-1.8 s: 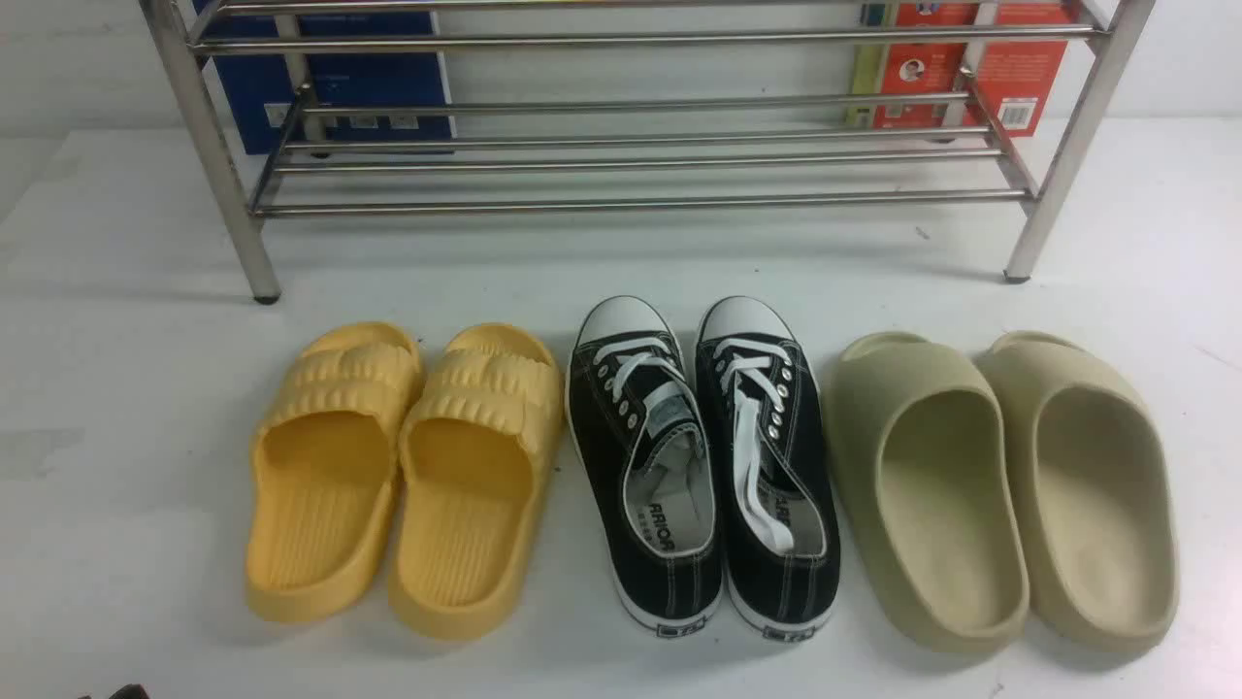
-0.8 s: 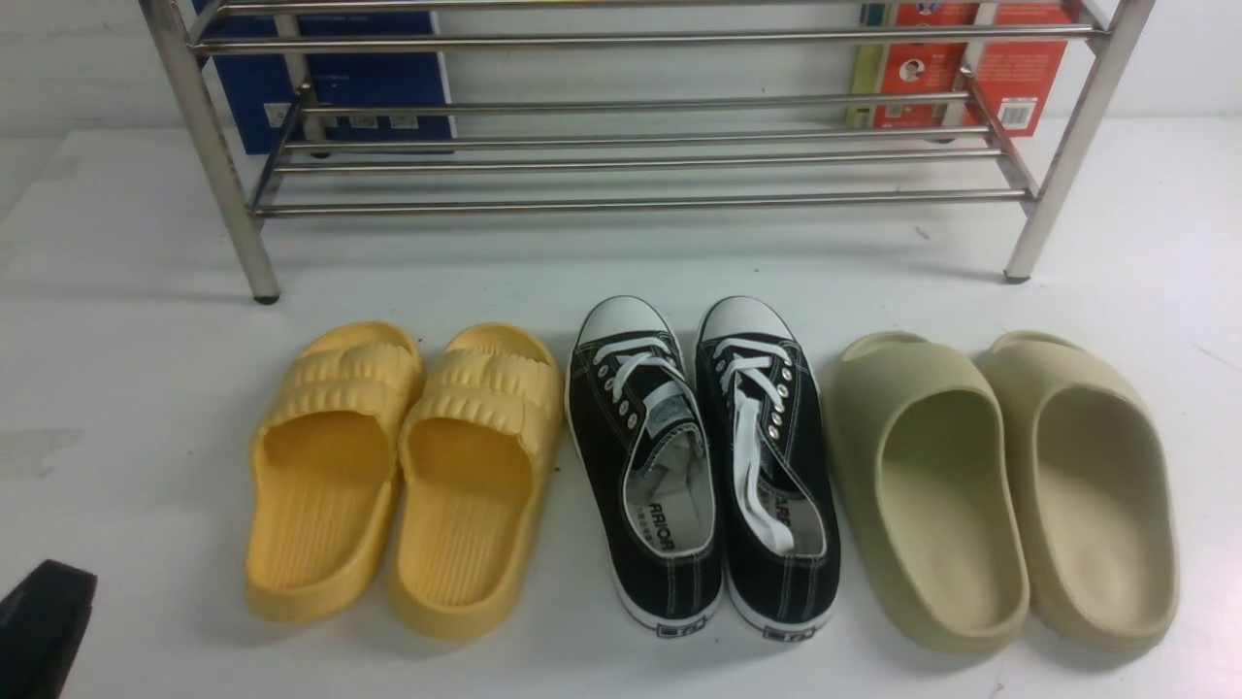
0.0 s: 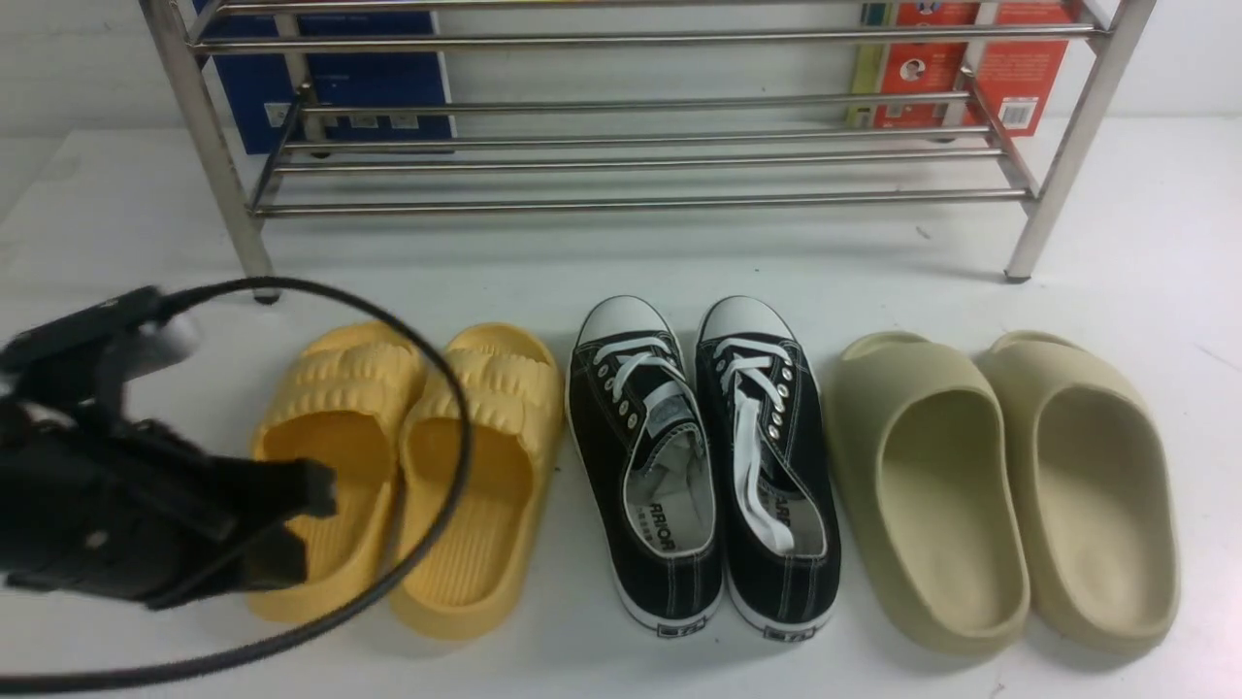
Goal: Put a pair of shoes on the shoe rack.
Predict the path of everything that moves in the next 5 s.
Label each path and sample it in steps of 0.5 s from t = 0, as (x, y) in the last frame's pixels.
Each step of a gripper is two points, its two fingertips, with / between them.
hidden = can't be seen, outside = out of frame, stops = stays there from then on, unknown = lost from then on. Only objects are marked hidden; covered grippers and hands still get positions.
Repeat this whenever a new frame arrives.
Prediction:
black canvas sneaker: (644, 464) (644, 464) (644, 464) (643, 461) (609, 390) (552, 275) (546, 189) (559, 153) stops
robot's left gripper: (294, 566)/(294, 565) (623, 526)/(623, 526) (618, 501)/(680, 501) (610, 540)/(634, 541) (605, 445)/(605, 445) (477, 318)/(477, 318) (500, 238)/(500, 238) (520, 196)/(520, 196) (512, 184)/(518, 183) (499, 162)/(533, 156) (489, 141)/(510, 139)

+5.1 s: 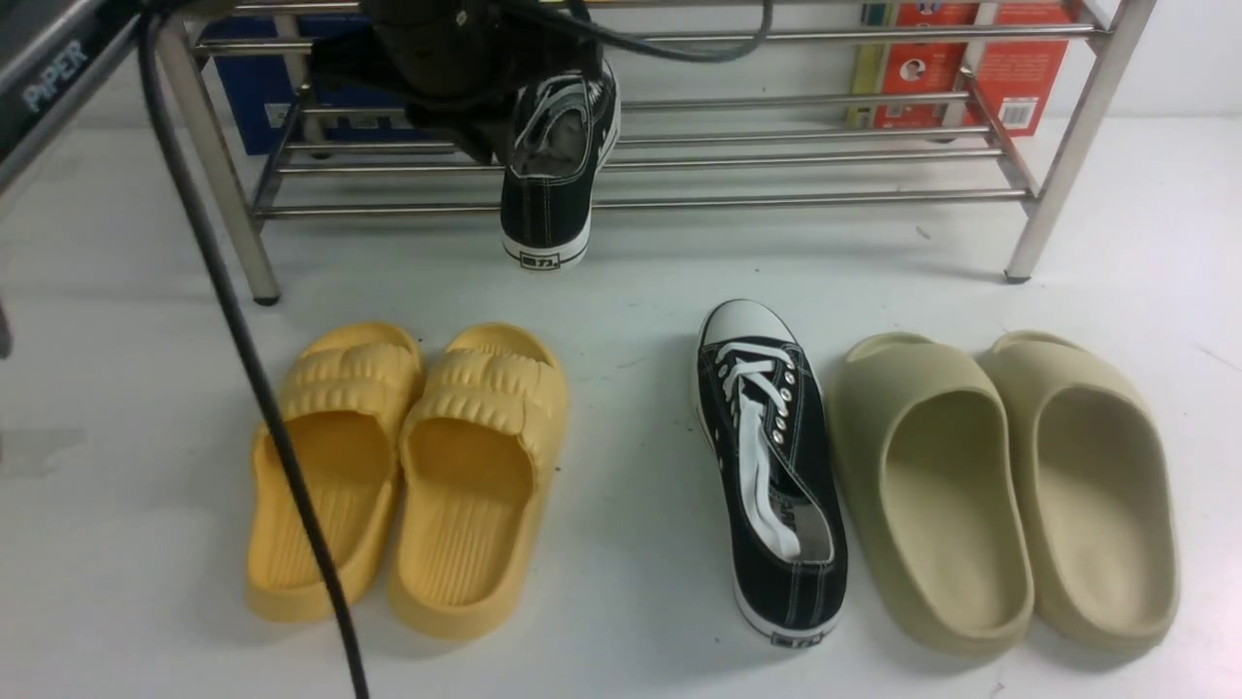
robot's left gripper: (493, 151)/(507, 151) (542, 324)/(542, 324) (563, 274)/(563, 274) (590, 220)/(590, 220) (571, 247)/(571, 247) (495, 294)/(496, 294) (258, 524)/(258, 524) (220, 620)/(220, 620) (220, 620)/(220, 620) (226, 628)/(226, 628) (226, 629)/(227, 629)
robot's right gripper: outside outside outside outside outside outside outside outside outside outside (902, 550)/(935, 537)

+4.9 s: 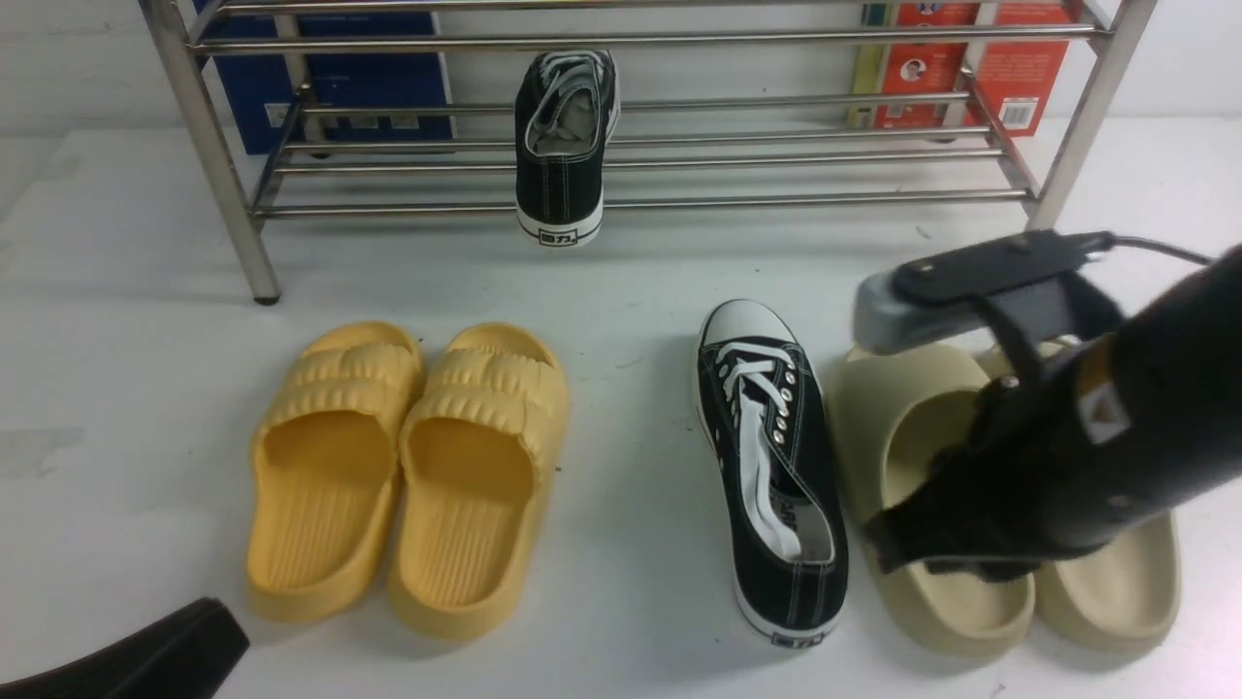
black canvas sneaker: (772, 472) (772, 472) (772, 477) (771, 445) (761, 304) (733, 236) (731, 180) (715, 157) (705, 153) (697, 153) (693, 153)
robot's right gripper: (920, 547)/(946, 536) (732, 525)/(803, 496) (722, 563)/(762, 545) (726, 502)/(733, 500) (718, 343)/(724, 342) (696, 276)/(702, 275) (689, 214)/(694, 213) (677, 189)/(683, 187) (664, 188)/(670, 186) (657, 176)/(674, 167) (663, 131)/(701, 114)

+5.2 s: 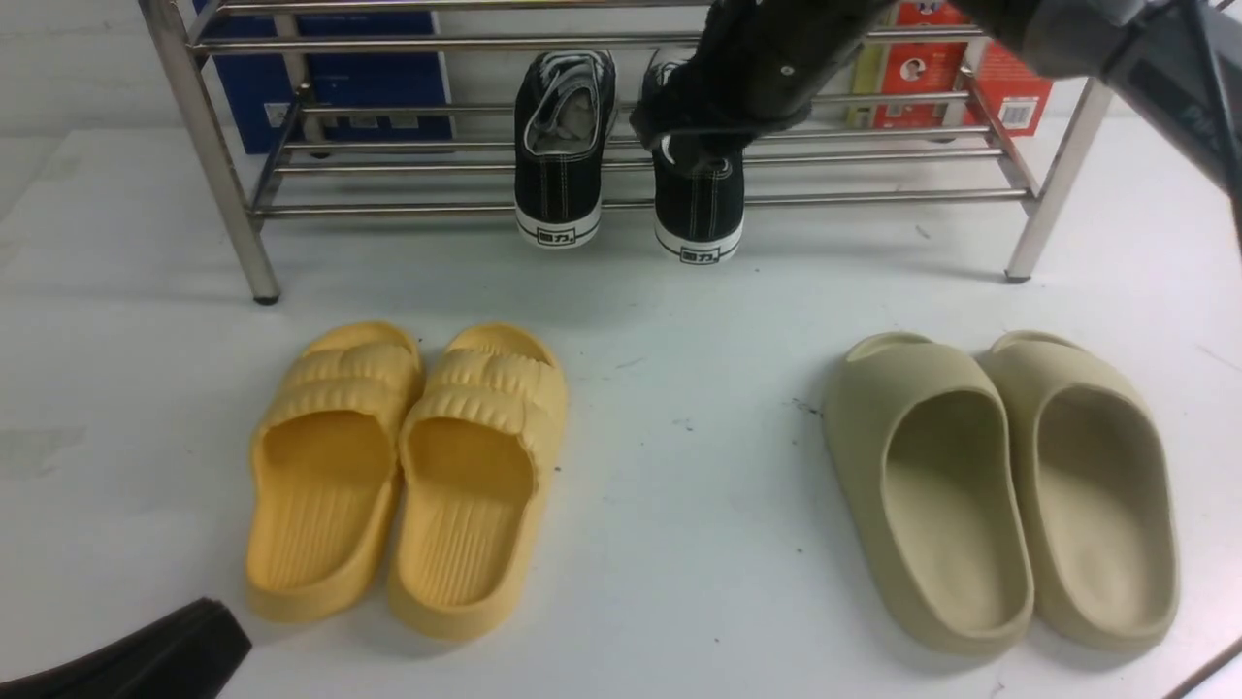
robot's left gripper: (224, 628)/(231, 632) (223, 627)/(232, 632) (222, 627)/(233, 633) (221, 626)/(234, 633) (221, 627)/(236, 635) (220, 626)/(236, 635) (220, 627)/(237, 636) (220, 627)/(237, 637) (220, 627)/(239, 638) (209, 615)/(230, 626) (18, 609)/(18, 609)
robot's right gripper: (680, 162)/(714, 148) (712, 292)/(713, 292) (706, 236)/(708, 235) (733, 257)/(737, 255) (938, 227)/(943, 225) (1151, 256)/(1160, 253) outside outside stops

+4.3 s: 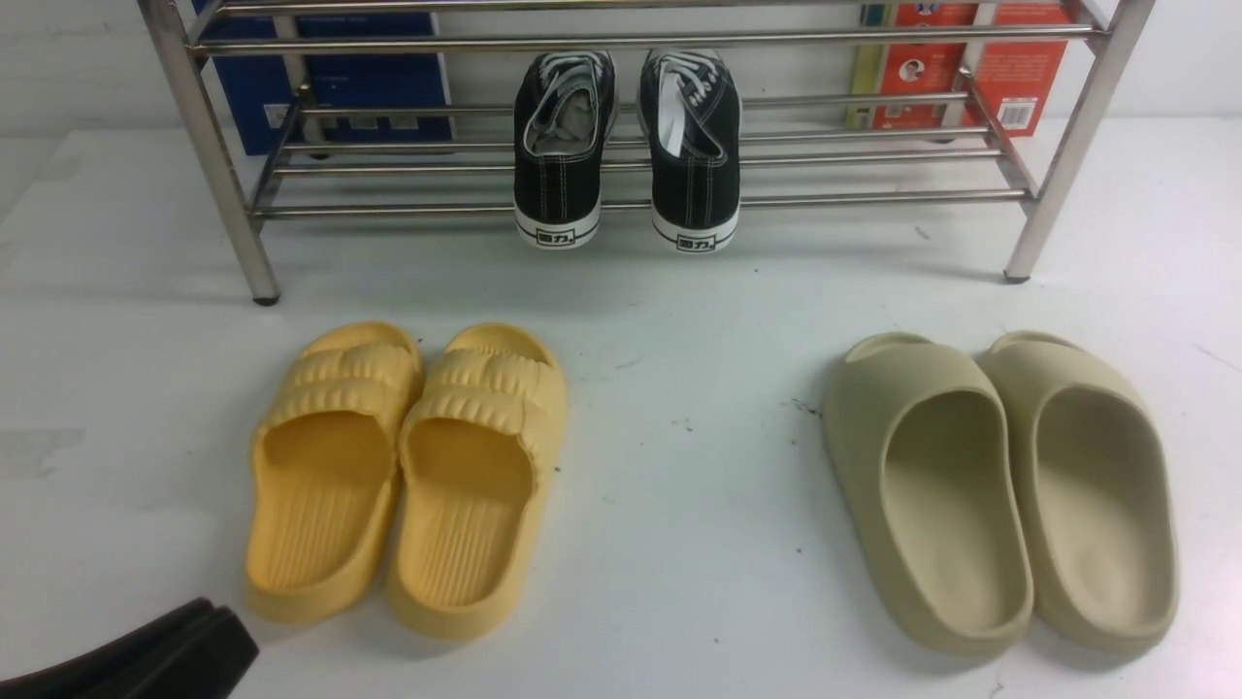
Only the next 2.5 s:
robot's left gripper: (219, 627)/(239, 638) (67, 556)/(67, 556) (95, 697)/(95, 697) outside stops

